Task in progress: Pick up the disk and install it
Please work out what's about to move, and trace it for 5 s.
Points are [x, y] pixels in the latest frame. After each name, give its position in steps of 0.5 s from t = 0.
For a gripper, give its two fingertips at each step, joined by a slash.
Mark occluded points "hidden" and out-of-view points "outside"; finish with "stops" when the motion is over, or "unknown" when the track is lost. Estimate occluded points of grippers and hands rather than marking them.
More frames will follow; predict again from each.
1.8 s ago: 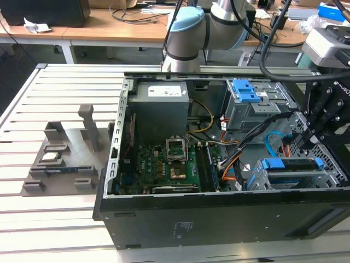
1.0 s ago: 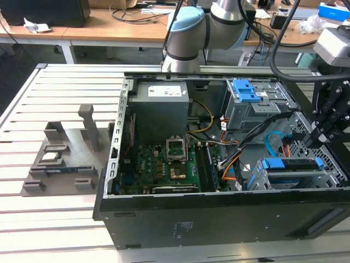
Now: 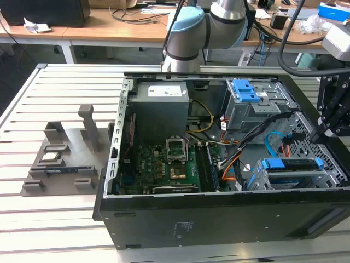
gripper: [321, 139]/[321, 140] [321, 138]/[321, 138] [317, 133]/[318, 133] [313, 131]/[313, 131] [307, 130]/[307, 131] [306, 131]/[306, 131] [304, 129]/[307, 134] [302, 125]/[310, 138] [301, 130]/[309, 143] [300, 132]/[309, 145] [301, 134]/[307, 144]

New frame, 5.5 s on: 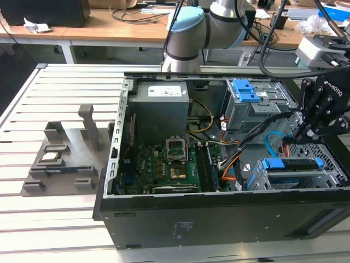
SATA power cable with black connector: [290, 143] [292, 145] [293, 147] [294, 149] [295, 150] stops
gripper: [303, 138]/[305, 140] [304, 138]/[306, 141] [308, 147]/[310, 150] [310, 151]/[312, 154] [310, 156]/[311, 159] [309, 155]/[311, 157] [308, 155]/[309, 158] [306, 156]/[308, 159] [306, 156]/[308, 159] [305, 155]/[309, 161] [315, 145]/[316, 148]

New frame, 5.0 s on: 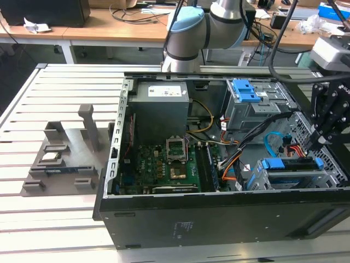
gripper: [315, 145]/[316, 148] [321, 140]/[321, 140] [321, 140]/[321, 140] [321, 140]/[321, 140] [319, 137]/[323, 143] [313, 131]/[323, 144] [298, 128]/[307, 141] [287, 133]/[295, 146] [287, 134]/[295, 145] [290, 138]/[291, 141] [292, 142]/[294, 145]

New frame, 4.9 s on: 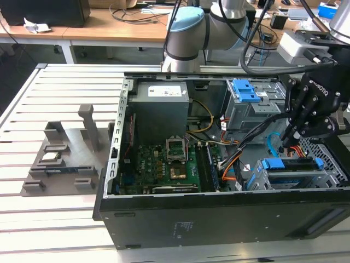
blue SATA data cable: [276, 142] [278, 144] [281, 146] stops
gripper: [291, 140]/[292, 142] [296, 149]/[298, 152] [298, 153]/[300, 155] [301, 153]/[303, 156] [300, 155]/[302, 157] [299, 156]/[301, 159] [299, 156]/[301, 158] [300, 155]/[302, 157] [299, 154]/[301, 157] [298, 156]/[300, 158] [297, 157]/[299, 159]

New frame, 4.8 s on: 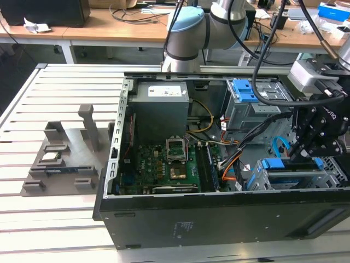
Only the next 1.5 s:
gripper: [297, 157]/[299, 159] [297, 157]/[299, 160] [300, 150]/[304, 156] [309, 142]/[309, 143]

